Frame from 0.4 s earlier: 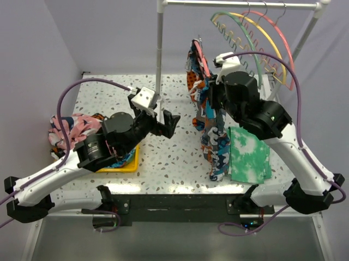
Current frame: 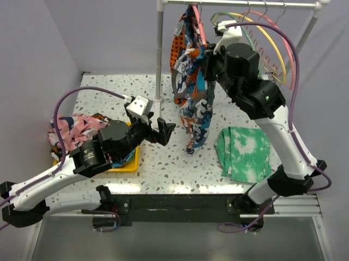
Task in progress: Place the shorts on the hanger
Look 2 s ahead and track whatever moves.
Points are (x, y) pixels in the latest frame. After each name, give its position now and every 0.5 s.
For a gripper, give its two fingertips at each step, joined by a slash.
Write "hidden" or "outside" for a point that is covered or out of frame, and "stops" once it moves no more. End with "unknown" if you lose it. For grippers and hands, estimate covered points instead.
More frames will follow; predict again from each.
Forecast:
multicolored patterned shorts: (193, 79) (189, 77) (187, 77) (184, 77) (184, 77)
pink hanger: (199, 28) (195, 26) (192, 25) stops
robot's left gripper: (154, 113)/(175, 124) (156, 117)/(176, 127) (157, 117)/(177, 128) (161, 122)/(180, 132) (158, 144)/(176, 152)
robot's right gripper: (203, 60)/(205, 60) (196, 52)/(198, 52) (190, 52)/(193, 52) (192, 75)/(213, 75) (199, 143)/(214, 141)

